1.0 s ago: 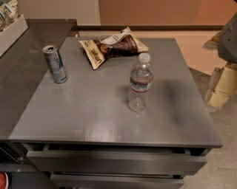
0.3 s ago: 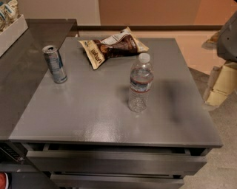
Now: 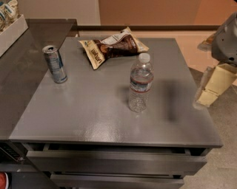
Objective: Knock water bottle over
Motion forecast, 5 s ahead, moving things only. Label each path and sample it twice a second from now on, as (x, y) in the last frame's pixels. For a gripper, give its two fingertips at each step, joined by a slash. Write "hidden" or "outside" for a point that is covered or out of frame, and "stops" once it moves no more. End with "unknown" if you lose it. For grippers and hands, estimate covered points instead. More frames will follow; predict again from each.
clear plastic water bottle: (141, 84) (141, 84) (141, 84) (141, 84) (141, 84) (140, 83) (143, 80) (154, 71) (163, 68) (166, 73) (161, 79)
robot gripper: (197, 106)/(199, 47) (176, 103)/(185, 49) (154, 99)/(169, 48) (141, 96)/(157, 50) (133, 97)/(148, 55) (129, 90)/(138, 65) (131, 84)/(138, 67) (142, 75)/(148, 58) (151, 73)/(156, 56) (152, 80)/(156, 63) (149, 87)/(152, 71)

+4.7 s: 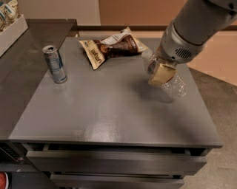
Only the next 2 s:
clear plastic water bottle: (165, 75) (159, 80) (156, 87) (154, 94) (152, 100)
robot gripper: (152, 83)/(156, 66) (148, 90)/(151, 73) (145, 101)/(146, 78) (142, 114)/(141, 83) (139, 127)/(136, 87)

